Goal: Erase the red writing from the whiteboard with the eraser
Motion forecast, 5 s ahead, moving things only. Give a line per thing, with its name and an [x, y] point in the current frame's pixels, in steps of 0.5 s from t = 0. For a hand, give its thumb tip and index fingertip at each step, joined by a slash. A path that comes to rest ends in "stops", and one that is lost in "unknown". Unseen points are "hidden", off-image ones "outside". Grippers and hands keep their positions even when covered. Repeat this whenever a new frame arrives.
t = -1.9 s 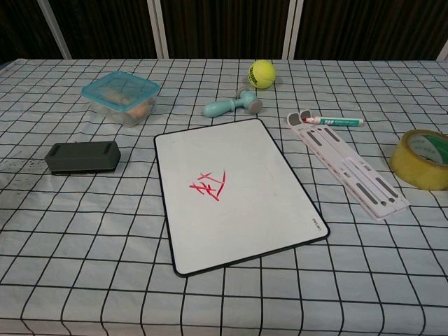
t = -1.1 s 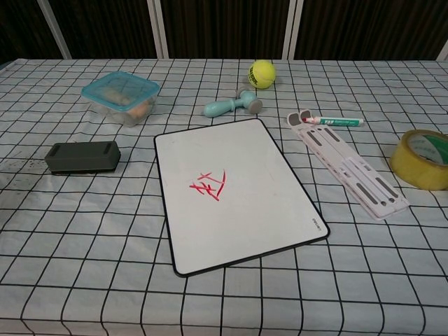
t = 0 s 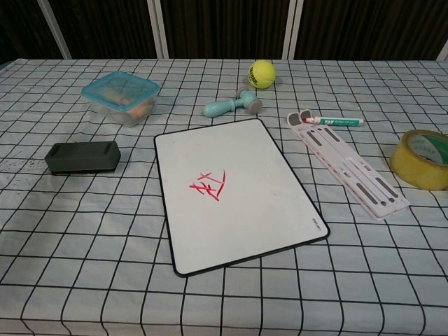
dark gray eraser: [83, 158] [83, 158] [83, 158] [83, 158] [83, 157] [82, 157] [83, 157] [110, 131] [171, 134] [198, 147] [212, 159]
robot hand: outside [21, 165]/[60, 116] [45, 172]/[80, 132] [63, 173]/[86, 143] [70, 170]/[86, 145] [73, 167]/[83, 145] [75, 165]/[85, 145] [94, 142]/[111, 118] [158, 144]/[171, 120] [184, 157]/[199, 133] [196, 170]/[212, 145]

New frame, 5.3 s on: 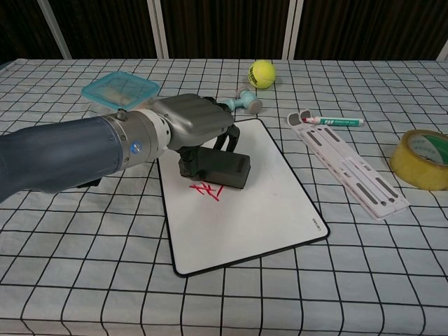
dark gray eraser: [215, 167] [205, 184] [211, 192] [227, 174] [222, 158] [217, 171] [197, 154] [143, 124] [83, 125] [66, 140] [68, 150]
robot hand: [198, 178]/[214, 151] [188, 196]/[206, 169] [194, 205]/[214, 176] [212, 186]/[229, 158] [208, 171]/[222, 144] [202, 183]/[219, 155] [179, 167]/[199, 139] [128, 137]/[147, 109] [70, 137]/[88, 111] [51, 153]/[77, 121] [45, 159]/[86, 114]

